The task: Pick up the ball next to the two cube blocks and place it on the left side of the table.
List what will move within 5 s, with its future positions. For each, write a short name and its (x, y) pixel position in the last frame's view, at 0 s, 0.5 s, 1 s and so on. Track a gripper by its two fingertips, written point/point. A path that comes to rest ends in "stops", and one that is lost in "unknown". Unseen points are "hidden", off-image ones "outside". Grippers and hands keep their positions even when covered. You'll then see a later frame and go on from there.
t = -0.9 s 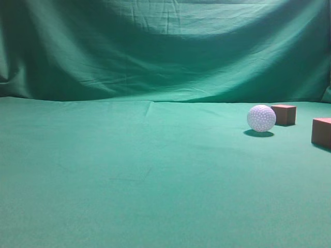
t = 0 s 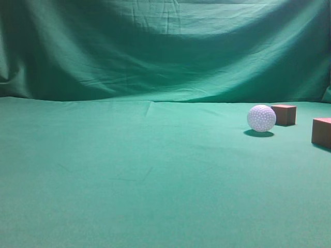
white dimpled ball: (262, 118) (262, 118) (262, 118) (262, 118) (262, 118) (245, 117) (164, 109) (83, 102) (15, 97) (15, 106) (16, 113)
robot's right gripper: outside outside outside (309, 29)/(309, 29) (248, 89)/(286, 91) (245, 127)/(276, 127) (209, 86)/(225, 87) (55, 62)/(74, 64) (2, 103)/(23, 103) outside/(36, 110) outside

